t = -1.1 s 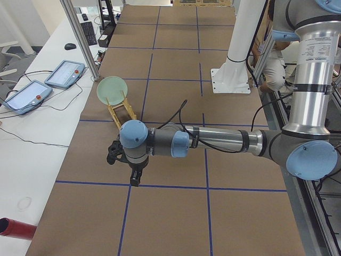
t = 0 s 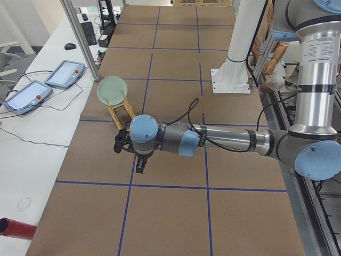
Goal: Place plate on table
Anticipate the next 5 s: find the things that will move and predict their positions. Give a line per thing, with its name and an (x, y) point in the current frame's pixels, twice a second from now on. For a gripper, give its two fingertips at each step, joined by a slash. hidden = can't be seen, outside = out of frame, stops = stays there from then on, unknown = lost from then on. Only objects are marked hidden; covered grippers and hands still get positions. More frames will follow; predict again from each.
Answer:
pale green plate: (112, 91) (112, 91) (112, 91) (112, 91) (112, 91) (111, 89) (110, 87) (124, 82) (137, 77) (151, 77) (167, 88)
black robot gripper: (139, 173)/(141, 169) (127, 143)/(130, 139) (116, 113)/(119, 110) (108, 91)/(111, 88) (111, 90)/(113, 87) (111, 86)/(113, 84) (111, 82)/(114, 80) (121, 75)/(124, 73) (131, 68)/(135, 65) (143, 67)/(147, 64) (159, 81)/(161, 79)

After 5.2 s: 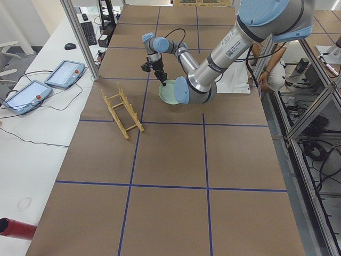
pale green plate: (173, 92) (173, 95) (174, 97) (175, 100) hidden hidden hidden hidden (175, 100) stops
black robot gripper: (164, 86)/(165, 84) (159, 85)/(160, 82) (154, 84)/(154, 81) (149, 84)/(148, 80) (132, 116)/(132, 112) (117, 146)/(119, 142) (123, 162)/(124, 158) (128, 179)/(130, 175) (133, 193)/(134, 188) (134, 187)/(135, 182) (137, 188)/(138, 183)

